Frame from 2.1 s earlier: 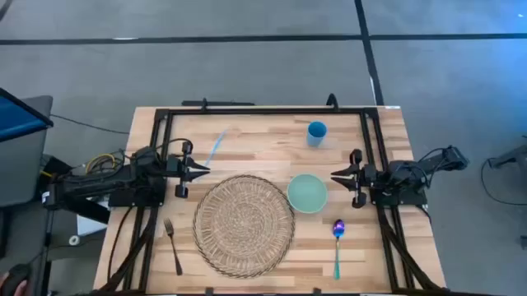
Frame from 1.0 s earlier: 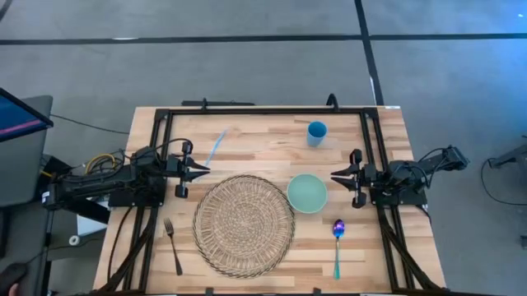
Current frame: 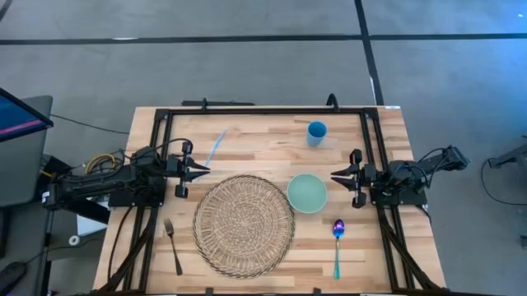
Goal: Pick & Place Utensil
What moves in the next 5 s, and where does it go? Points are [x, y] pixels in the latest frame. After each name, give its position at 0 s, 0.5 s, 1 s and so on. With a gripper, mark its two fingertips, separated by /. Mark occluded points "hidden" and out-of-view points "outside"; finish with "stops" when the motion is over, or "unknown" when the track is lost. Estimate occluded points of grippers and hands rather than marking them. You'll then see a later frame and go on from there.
green bowl: [307, 193] [307, 193] [307, 193] [307, 193] [307, 193] [307, 193] [307, 193] [307, 193] [295, 203] [261, 231] [247, 241]
robot's left gripper: [210, 170]/[210, 172] [210, 170]/[210, 172] [210, 170]/[210, 172] [209, 168]/[209, 170] [211, 160]/[210, 165] [229, 166]/[226, 175] [235, 171]/[233, 178] stops
robot's right gripper: [331, 178]/[331, 175] [331, 178]/[331, 175] [331, 178]/[331, 175] [333, 175]/[333, 172] [337, 175]/[337, 171] [308, 191]/[307, 180] [293, 211]/[295, 201] [291, 211]/[294, 203] [291, 209]/[292, 208] [260, 240]/[260, 240] [246, 278]/[246, 278]

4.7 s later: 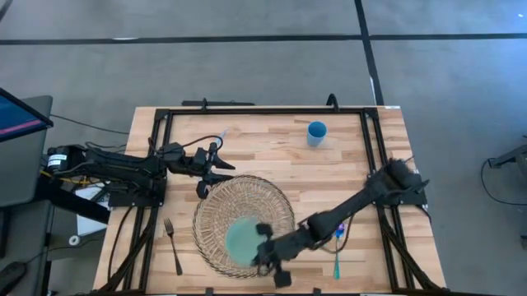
robot's left gripper: [235, 169]/[234, 177] [235, 170]/[234, 178] [235, 170]/[234, 178] [235, 170]/[234, 178] [237, 165]/[235, 174] [239, 159]/[237, 168] [241, 153]/[242, 162] stops
robot's right gripper: [252, 267]/[252, 267] [247, 273]/[247, 272] [250, 264]/[250, 263] [250, 264]/[249, 259] [251, 261]/[250, 251] [279, 222]/[278, 214] [290, 205]/[291, 199] [287, 188]/[289, 184] [287, 197]/[289, 193] [316, 237]/[320, 234] [334, 252]/[339, 251]

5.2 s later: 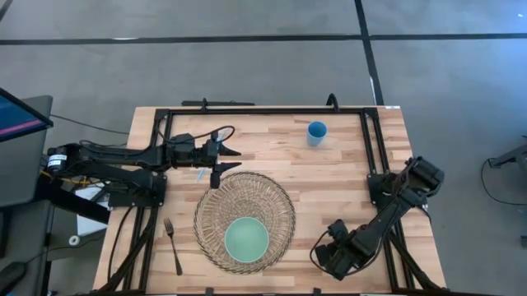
iridescent spoon: hidden [329, 252] [288, 243] [266, 250] [262, 244] [261, 245] [261, 246] [261, 247] [261, 248] [260, 248] [261, 253]
robot's left gripper: [241, 155]/[241, 163] [241, 155]/[241, 163] [241, 155]/[241, 163] [241, 155]/[241, 163] [239, 176]/[237, 184] [222, 216]/[216, 223] [231, 228]/[226, 235] [235, 227]/[230, 234] [236, 229]/[231, 236] [240, 230]/[236, 237] [241, 230]/[236, 238]
robot's right gripper: [334, 253]/[340, 251] [328, 257]/[329, 256] [291, 250]/[291, 250] [269, 256]/[269, 256] [265, 249]/[265, 249] [264, 254]/[264, 254] stops

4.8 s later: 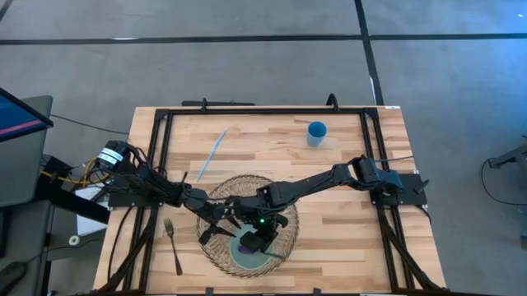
dark metal fork: [173, 245] [173, 245] [173, 245] [173, 245] [173, 245] [173, 245] [173, 245] [173, 245] [177, 243] [189, 239] [197, 243]
robot's left gripper: [241, 230]/[236, 238] [241, 230]/[236, 238] [243, 223]/[239, 231] [242, 205]/[240, 213] [234, 203]/[234, 211] [198, 216]/[203, 220] [175, 239]/[182, 241] [170, 241]/[177, 243] [180, 238]/[183, 240] [187, 235]/[187, 235] [202, 239]/[202, 239]
robot's right gripper: [263, 253]/[263, 252] [260, 249]/[262, 248] [267, 224]/[267, 224] [274, 194]/[274, 193] [265, 175]/[265, 174] [258, 174]/[258, 174] [258, 169]/[258, 168] [253, 169]/[253, 169] [250, 172]/[250, 172] stops

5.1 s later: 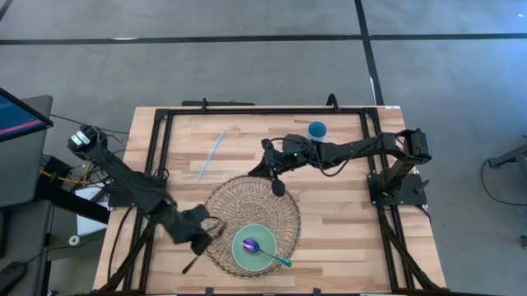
dark metal fork: [205, 247] [218, 257] [223, 262] [230, 257] [235, 253] [237, 251] [240, 252] [245, 256] stops
robot's left gripper: [210, 243]/[210, 243] [224, 254]/[224, 254] [227, 262]/[228, 263] [237, 253]/[237, 253] [241, 251]/[241, 251] [244, 247]/[244, 247] [243, 246]/[245, 247] [247, 242]/[248, 242] [250, 238]/[250, 238] [245, 200]/[245, 200] [233, 163]/[234, 164]
robot's right gripper: [248, 174]/[248, 174] [247, 179]/[247, 178] [257, 184]/[257, 183] [272, 220]/[272, 220] [258, 241]/[258, 241] [256, 236]/[256, 236] [259, 234]/[259, 234] [260, 234]/[260, 234] [257, 234]/[257, 234] [252, 209]/[252, 209] [277, 159]/[278, 155]

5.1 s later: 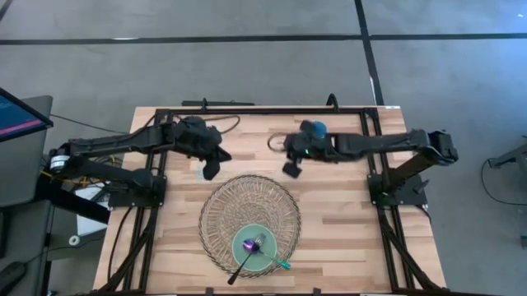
blue cup: [316, 133] [316, 133] [313, 137] [304, 145] [296, 154] [276, 194] stops
robot's left gripper: [230, 157]/[230, 159] [224, 140]/[225, 144] [221, 147]/[222, 151] [221, 147]/[222, 151] [222, 145]/[224, 149] [222, 145]/[224, 149] [222, 145]/[224, 149] [221, 149]/[222, 153] [213, 145]/[215, 149] [214, 147]/[217, 149] [215, 144]/[215, 144]
robot's right gripper: [281, 149]/[283, 144] [302, 130]/[307, 125] [304, 132]/[309, 129] [306, 138]/[308, 136] [291, 159]/[291, 159] [272, 199]/[272, 199] [269, 205]/[270, 203] [270, 205]/[271, 202] [268, 196]/[269, 192] [268, 188]/[269, 184] [269, 175]/[270, 172]

